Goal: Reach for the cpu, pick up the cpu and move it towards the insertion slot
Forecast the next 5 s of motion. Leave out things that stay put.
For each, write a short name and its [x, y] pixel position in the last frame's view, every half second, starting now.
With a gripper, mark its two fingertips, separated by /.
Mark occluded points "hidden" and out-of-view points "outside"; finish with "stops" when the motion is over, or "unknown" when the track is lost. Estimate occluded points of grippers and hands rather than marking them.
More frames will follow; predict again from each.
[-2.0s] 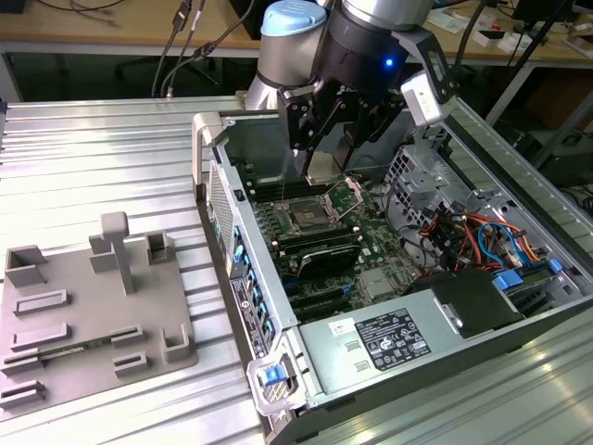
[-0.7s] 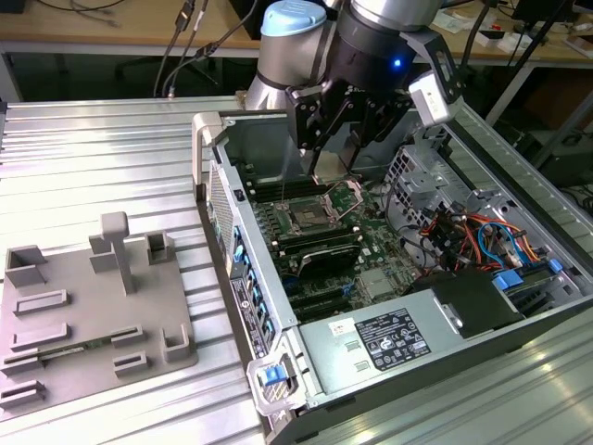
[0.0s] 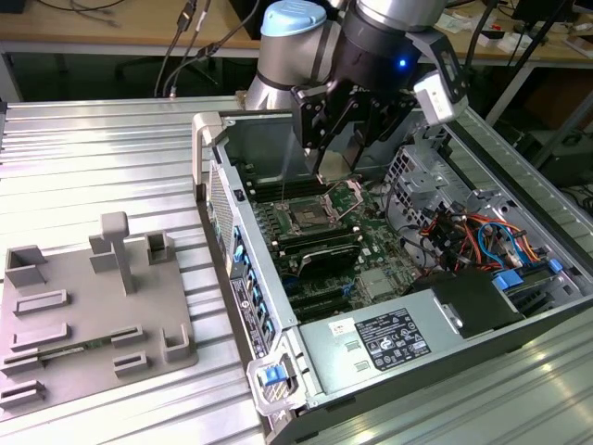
square silver CPU chip: [334, 166] [336, 162] [339, 159] [339, 157] [340, 155] stops
gripper: [344, 168]/[312, 172] [346, 164]/[315, 168] [349, 161]/[318, 164] [349, 159]/[319, 162] [349, 157]/[319, 160] stops

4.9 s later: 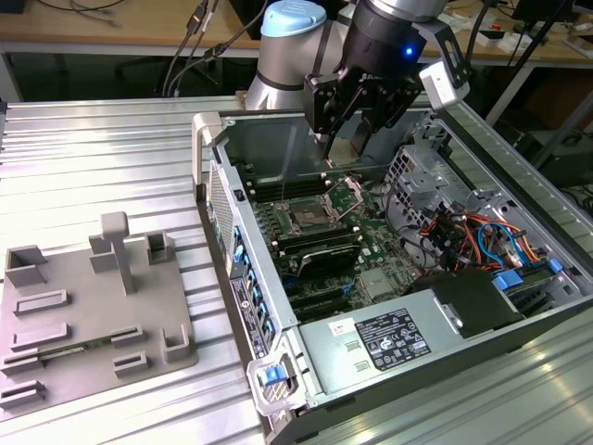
square silver CPU chip: [343, 151] [343, 151] [343, 150] [344, 149] [345, 147] [345, 147] [345, 147] [345, 147] [340, 141] [342, 137] [346, 134]
gripper: [352, 154]/[322, 157] [352, 153]/[322, 156] [352, 153]/[322, 156] [354, 152]/[324, 155] [354, 150]/[325, 153] [354, 150]/[324, 152] [354, 150]/[324, 152] [354, 150]/[324, 152] [350, 145]/[321, 147] [351, 139]/[322, 141] [354, 137]/[326, 139]

